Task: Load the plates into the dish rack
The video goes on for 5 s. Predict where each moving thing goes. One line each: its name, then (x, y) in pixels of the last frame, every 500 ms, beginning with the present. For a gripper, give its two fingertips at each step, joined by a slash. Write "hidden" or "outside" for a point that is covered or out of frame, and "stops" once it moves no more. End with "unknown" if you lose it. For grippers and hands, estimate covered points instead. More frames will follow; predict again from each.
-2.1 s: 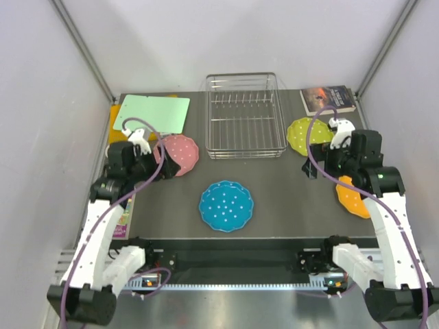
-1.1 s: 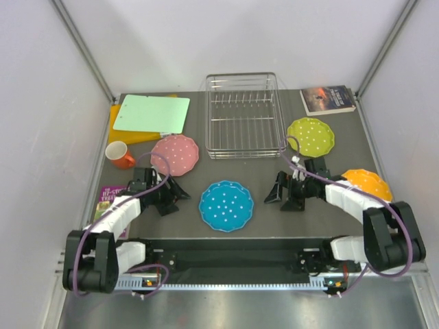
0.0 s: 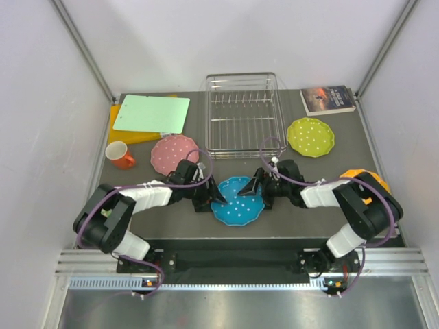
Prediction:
blue dotted plate: (237, 201) (244, 201) (246, 162) (265, 110) (278, 79) (278, 78) (274, 83) (264, 98) stops
robot's left gripper: (215, 210)/(227, 203) (212, 209)/(226, 204) (186, 187)/(203, 187) (179, 158)/(195, 156) (174, 152)/(190, 149) (175, 149)/(191, 146) (175, 149)/(192, 145) (175, 149)/(192, 145) (173, 149)/(191, 144) (162, 140)/(181, 140) (174, 164)/(177, 164)
robot's right gripper: (238, 193)/(248, 203) (252, 200)/(255, 201) (256, 158)/(259, 157) (275, 65)/(279, 64) (285, 76)/(289, 76) (281, 77)/(286, 76) (276, 82)/(281, 81) (266, 99)/(270, 98) (261, 92)/(282, 87) (269, 79)/(297, 72) (252, 138)/(272, 125)

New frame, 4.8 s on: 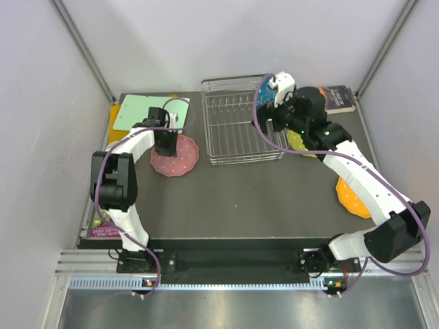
pink dotted plate: (175, 156) (182, 162) (199, 184) (218, 202) (225, 205) (225, 205) (221, 204) (227, 202) (233, 199) stops
robot's left gripper: (171, 156)/(175, 156) (183, 173)/(186, 173) (211, 205)/(215, 205) (242, 215)/(245, 216) (224, 185)/(233, 190) (184, 194)/(197, 191) (192, 212)/(201, 208) (204, 214)/(211, 211) (212, 216)/(217, 214) (214, 218)/(221, 216) (207, 198)/(217, 200)
robot's right gripper: (253, 121)/(274, 108) (251, 161)/(269, 153) (257, 189)/(273, 192) (259, 201)/(275, 208) (259, 199)/(274, 208) (243, 196)/(256, 206) (235, 198)/(247, 209) (229, 197)/(241, 208) (238, 196)/(245, 202) (240, 196)/(245, 199) (244, 195)/(247, 195)

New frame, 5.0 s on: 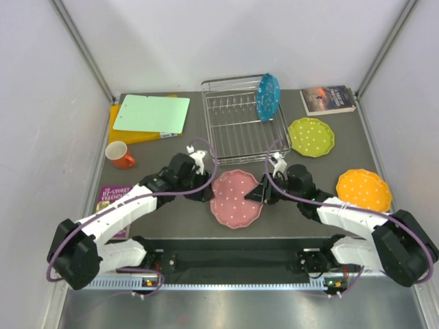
pink dotted plate: (236, 199) (234, 145) (249, 86) (263, 77) (261, 74) (263, 79) (261, 85) (258, 94) (258, 100) (260, 101) (262, 100)
robot's left gripper: (204, 194)/(214, 196) (180, 160)/(191, 164) (171, 154)/(183, 157) (168, 154)/(180, 155) (167, 156)/(180, 157) (167, 156)/(180, 158) (167, 158)/(179, 160) (167, 161)/(180, 162) (171, 158)/(183, 159) (190, 153)/(201, 157) (226, 168)/(226, 168)
robot's right gripper: (245, 195)/(248, 195) (242, 154)/(244, 154) (261, 77)/(264, 78) (271, 75)/(275, 76) (269, 70)/(273, 70) (268, 78)/(272, 77) (264, 81)/(268, 79) (261, 88)/(264, 86) (259, 94)/(263, 92) (256, 100)/(274, 93) (272, 84)/(298, 75)

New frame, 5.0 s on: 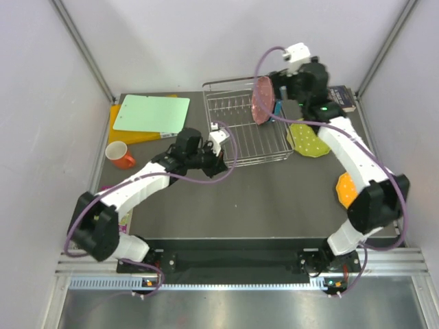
green dotted plate: (311, 137) (311, 137) (311, 137) (308, 142) (304, 151) (302, 170) (288, 191) (270, 204) stops
robot's left gripper: (227, 168)/(227, 168) (225, 167)/(225, 167) (218, 156)/(218, 156) (217, 164)/(221, 167) (206, 153)/(211, 156) (203, 154)/(211, 157) (203, 172)/(214, 170) (194, 180)/(205, 177) (206, 191)/(215, 189) (224, 215)/(232, 214) (240, 211)/(247, 209)
robot's right gripper: (277, 84)/(303, 75) (320, 114)/(340, 116) (316, 127)/(332, 127) (303, 147)/(311, 145) (301, 170)/(309, 167) (298, 186)/(305, 180) (276, 207)/(279, 197) (245, 205)/(247, 196) (275, 180)/(287, 175) (284, 194)/(297, 200) (277, 197)/(287, 208)

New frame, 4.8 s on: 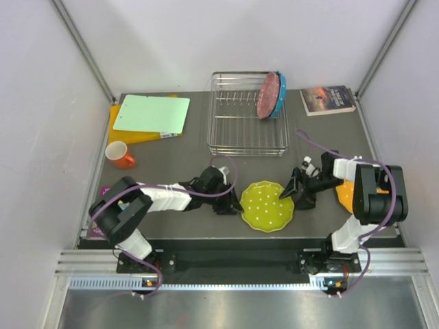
green dotted plate: (267, 206) (270, 200) (269, 197) (272, 178) (271, 119) (260, 78) (257, 76) (262, 79) (260, 81) (259, 82) (257, 83)
robot's left gripper: (236, 213)/(243, 211) (245, 210)/(252, 208) (245, 209)/(253, 208) (222, 175)/(231, 183) (201, 156)/(213, 165) (197, 148)/(209, 157) (190, 148)/(203, 156) (187, 149)/(200, 156) (184, 155)/(197, 161) stops
robot's right gripper: (280, 198)/(291, 208) (273, 193)/(279, 203) (272, 192)/(274, 193) (277, 189)/(278, 189) (276, 123)/(277, 123) (268, 65)/(272, 65) (263, 76)/(267, 74) (267, 74)/(271, 73) (265, 78)/(269, 76) stops

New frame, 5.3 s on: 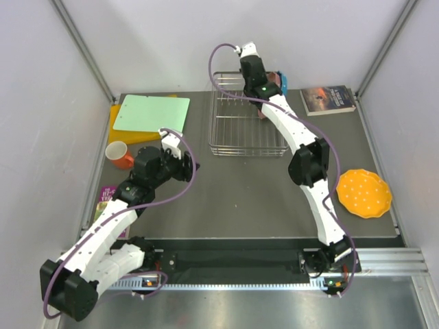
green dotted plate: (252, 84) (251, 84) (251, 84) (250, 87) (250, 93) (256, 95) (261, 95) stops
orange dotted plate: (364, 193) (364, 193) (364, 193) (364, 193) (364, 193) (364, 193) (364, 193) (364, 193) (364, 193) (351, 194) (331, 196)
robot's left gripper: (186, 159)/(199, 164) (186, 159)/(199, 164) (186, 159)/(199, 164) (187, 160)/(199, 165) (187, 161)/(200, 166) (187, 160)/(199, 165) (185, 146)/(198, 153) (187, 155)/(199, 162) (186, 160)/(198, 167) (182, 158)/(194, 166) (175, 158)/(189, 164)
robot's right gripper: (258, 77)/(262, 76) (257, 77)/(261, 76) (258, 76)/(262, 75) (258, 81)/(262, 80) (257, 86)/(263, 84) (262, 85)/(273, 81) (326, 70)/(352, 64) (356, 184)/(374, 172) (346, 198)/(359, 188) (342, 190)/(351, 179) (308, 195)/(311, 181)

